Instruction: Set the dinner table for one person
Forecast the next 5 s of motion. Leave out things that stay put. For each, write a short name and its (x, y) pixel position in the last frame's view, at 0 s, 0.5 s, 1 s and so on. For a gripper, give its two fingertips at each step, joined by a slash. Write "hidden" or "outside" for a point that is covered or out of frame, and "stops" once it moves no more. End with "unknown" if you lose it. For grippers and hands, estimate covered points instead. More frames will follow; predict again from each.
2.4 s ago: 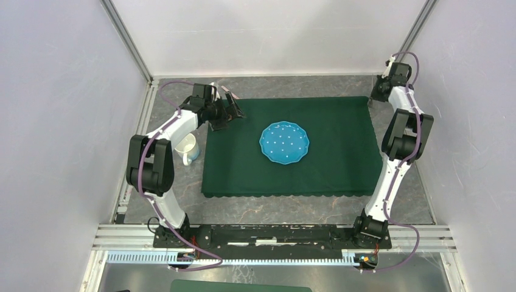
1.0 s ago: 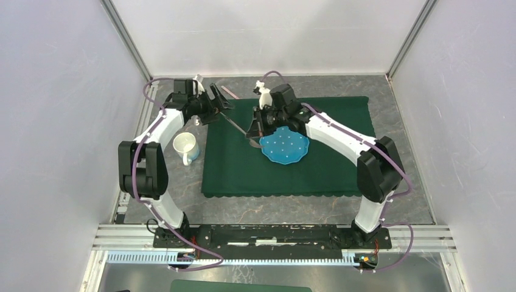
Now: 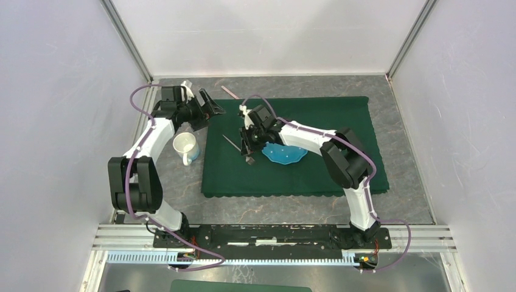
robot's left gripper: (210, 122)/(224, 112) (216, 117)/(229, 111) (212, 108)/(227, 111) (229, 130)/(243, 139) (222, 135)/(234, 143) (230, 153)/(244, 154) (241, 156)/(247, 155) (242, 157)/(252, 152) (243, 156)/(249, 153) (244, 156)/(248, 154) (246, 154)/(246, 154)
robot's right gripper: (241, 154)/(245, 153) (240, 147)/(252, 142) (286, 105)/(300, 106) (308, 85)/(321, 87) (315, 77)/(325, 81) (329, 74)/(339, 78) (329, 73)/(339, 78) (330, 74)/(340, 79) (332, 74)/(342, 78) (335, 77)/(345, 82) (335, 80)/(345, 84)

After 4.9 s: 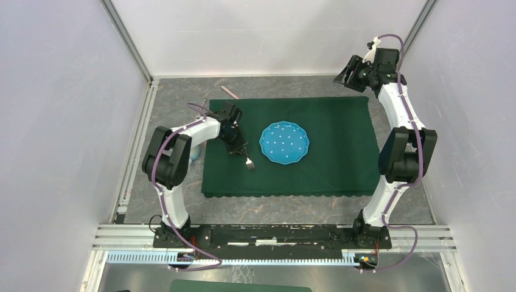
silver fork: (241, 150) (233, 143) (230, 142) (232, 142) (234, 139) (228, 146) (224, 144) stops
robot's left gripper: (247, 154)/(247, 154) (242, 140)/(242, 140) (230, 149)/(230, 149) (233, 146)/(233, 146) (236, 141)/(236, 141) (229, 153)/(229, 153) (223, 150)/(225, 149) (217, 140)/(237, 136) (220, 131)/(240, 127) (219, 123)/(238, 119) (209, 113)/(227, 105)
robot's right gripper: (335, 79)/(345, 84) (335, 81)/(345, 85) (337, 80)/(347, 84) (337, 79)/(347, 84) (337, 79)/(347, 84) (338, 79)/(347, 84) (338, 79)/(347, 83) (338, 79)/(348, 83) (338, 79)/(348, 83) (322, 77)/(330, 82) (278, 91)/(286, 94)

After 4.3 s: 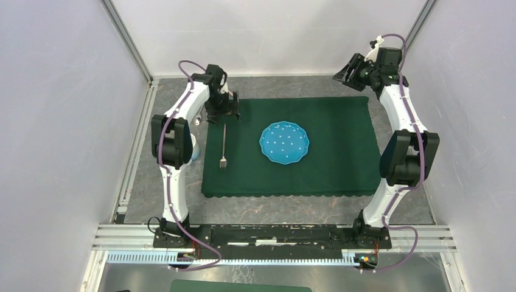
robot's left gripper: (220, 125)/(239, 121) (212, 115)/(230, 108) (203, 97)/(220, 89) (204, 99)/(220, 91) (207, 100)/(223, 92) (220, 92)/(233, 83) (231, 93)/(242, 85) (228, 93)/(239, 83) (229, 98)/(240, 87) stops
robot's right gripper: (333, 77)/(341, 82) (281, 90)/(289, 93) (271, 95)/(278, 97) (240, 108)/(245, 109) (238, 108)/(243, 110) (244, 108)/(249, 109) (262, 97)/(266, 98) (267, 98)/(271, 100) (271, 97)/(276, 99) (275, 99)/(280, 100) (278, 98)/(283, 99)

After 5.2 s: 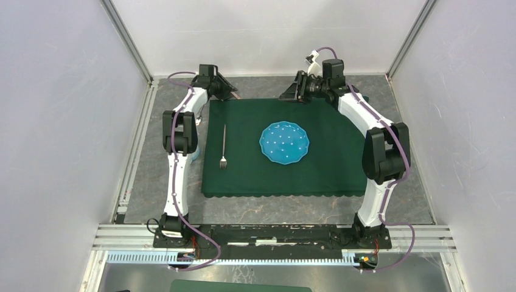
robot's left gripper: (233, 95)/(237, 90) (236, 94)/(236, 94) (223, 92)/(223, 92) (252, 86)/(255, 82) (246, 95)/(249, 90) (232, 95)/(235, 89) (216, 97)/(218, 91) (211, 97)/(217, 86) (206, 86)/(214, 70) (226, 102)/(239, 89) (216, 121)/(233, 109)
robot's right gripper: (280, 98)/(284, 100) (283, 97)/(287, 99) (285, 95)/(289, 97) (285, 95)/(289, 97) (285, 94)/(289, 97) (285, 94)/(289, 97) (286, 94)/(290, 96) (286, 94)/(290, 96) (286, 94)/(290, 96) (270, 98)/(273, 99) (261, 106)/(264, 107)

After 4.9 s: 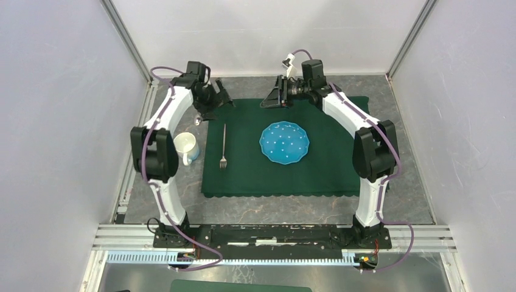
silver fork: (224, 146) (224, 146) (224, 146) (224, 146) (226, 144) (228, 139) (233, 128) (236, 118) (229, 113) (222, 106) (223, 113)
robot's left gripper: (217, 118)/(234, 107) (213, 152)/(230, 142) (217, 158)/(230, 153) (216, 156)/(230, 153) (225, 151)/(227, 150) (231, 146)/(231, 146) (241, 133)/(241, 133) (240, 119)/(240, 119) (235, 116)/(235, 116) (231, 92)/(231, 92) (227, 124)/(224, 111)
robot's right gripper: (261, 106)/(264, 107) (264, 104)/(268, 106) (269, 106)/(273, 108) (272, 104)/(276, 106) (275, 102)/(279, 104) (276, 104)/(280, 106) (278, 104)/(282, 106) (279, 104)/(284, 105) (281, 106)/(285, 108) stops

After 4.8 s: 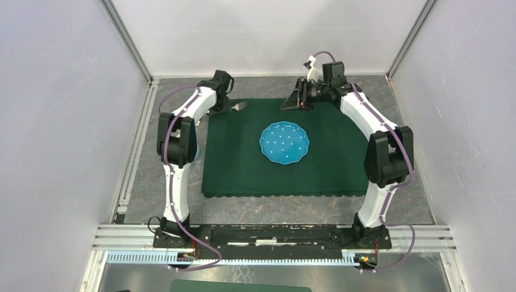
robot's left gripper: (227, 110)/(227, 109) (229, 98)/(228, 82) (219, 89)/(226, 80) (218, 114)/(228, 113) (204, 115)/(214, 119) (215, 110)/(223, 115) (219, 110)/(226, 115) (220, 118)/(225, 122) (221, 118)/(225, 122) (222, 119)/(223, 120) (226, 116)/(227, 117)
robot's right gripper: (282, 107)/(287, 108) (282, 107)/(287, 108) (282, 105)/(287, 106) (281, 96)/(285, 98) (279, 92)/(283, 94) (280, 90)/(285, 92) stops

